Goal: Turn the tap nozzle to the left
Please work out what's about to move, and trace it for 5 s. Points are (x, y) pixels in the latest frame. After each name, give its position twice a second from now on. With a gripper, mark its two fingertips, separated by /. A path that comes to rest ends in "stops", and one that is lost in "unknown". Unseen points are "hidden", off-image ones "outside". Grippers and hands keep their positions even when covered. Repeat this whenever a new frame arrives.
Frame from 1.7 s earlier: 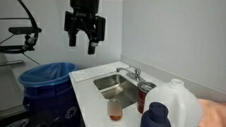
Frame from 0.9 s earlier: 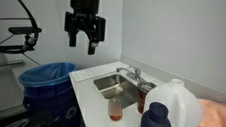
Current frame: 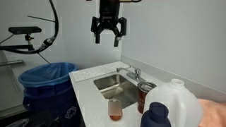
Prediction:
gripper: (116, 47)/(99, 44) (130, 48)/(116, 47) (135, 50)/(122, 50) (135, 53)/(121, 52) (134, 68)/(121, 66) (135, 73)/(122, 71) (137, 77)/(124, 75) (136, 76)/(124, 74) (128, 73)/(117, 70) (118, 70)/(107, 67) (116, 70)/(106, 66)

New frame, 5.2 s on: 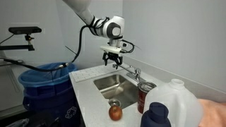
chrome tap nozzle: (123, 68) (123, 67) (125, 66) (126, 65) stops
gripper: (116, 69)/(106, 66) (119, 68)/(109, 66) (122, 66)/(112, 65) (124, 64)/(114, 64) (125, 64)/(116, 64) (125, 64)/(116, 63) (124, 57)/(114, 57) (123, 48)/(112, 49) (121, 45)/(108, 46) stops

